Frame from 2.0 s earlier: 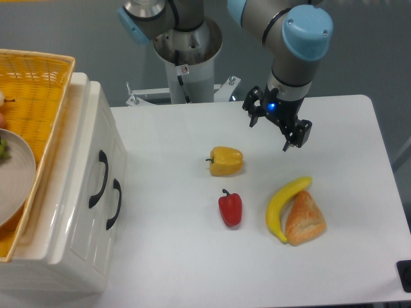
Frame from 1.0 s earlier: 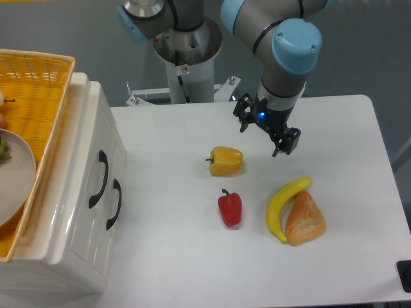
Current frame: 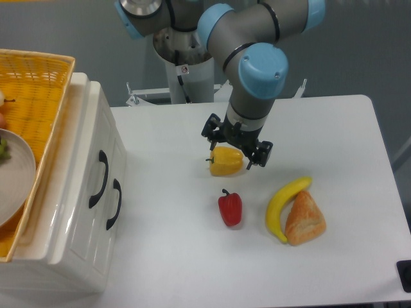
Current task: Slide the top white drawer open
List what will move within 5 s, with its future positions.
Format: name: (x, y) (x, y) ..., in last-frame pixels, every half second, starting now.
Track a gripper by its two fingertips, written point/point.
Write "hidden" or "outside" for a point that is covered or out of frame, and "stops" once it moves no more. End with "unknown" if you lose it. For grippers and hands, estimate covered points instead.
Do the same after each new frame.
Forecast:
gripper: (248, 165)/(214, 148) (218, 177)/(182, 162) (195, 179)/(157, 167) (179, 179)/(140, 170) (168, 186)/(128, 181) (162, 185)/(122, 181) (153, 185)/(114, 181) (154, 178)/(114, 174) (150, 178)/(110, 174) (146, 181)/(107, 176) (145, 182)/(106, 176)

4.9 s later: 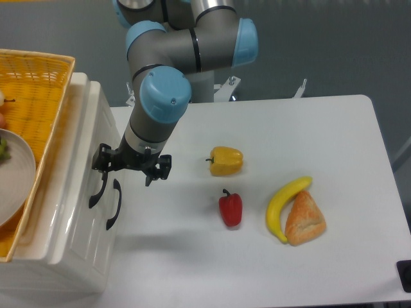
top white drawer: (40, 180) (40, 180) (40, 180) (40, 180) (40, 180) (40, 180) (40, 180) (41, 180) (43, 180) (46, 180) (55, 180)
gripper: (146, 182)/(106, 177) (145, 183)/(105, 177) (143, 183)/(104, 177) (144, 184)/(104, 179) (144, 184)/(104, 178) (141, 185)/(101, 179) (143, 185)/(104, 179) (144, 187)/(105, 180) (146, 189)/(107, 182) (149, 190)/(110, 183) (158, 191)/(119, 183)

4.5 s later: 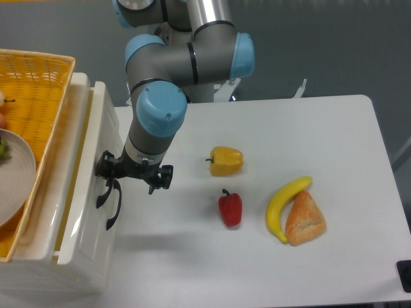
top white drawer: (46, 180) (55, 180) (65, 180) (73, 180) (82, 180) (92, 181) (97, 181) (101, 181) (106, 182) (112, 182) (119, 182)
gripper: (149, 190)/(110, 183) (158, 191)/(119, 183) (168, 192)/(129, 184) (176, 193)/(138, 185) (182, 193)/(144, 185) (196, 192)/(159, 184) (201, 193)/(164, 185) (206, 194)/(169, 186) (208, 193)/(170, 185) (216, 194)/(179, 186) (222, 194)/(185, 187)

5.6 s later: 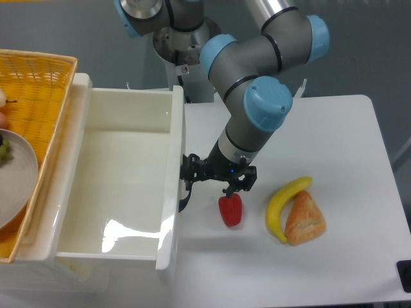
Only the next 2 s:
gripper: (226, 194)/(189, 187) (222, 193)/(185, 186) (221, 191)/(184, 184) (239, 192)/(202, 184) (252, 190)/(217, 174)

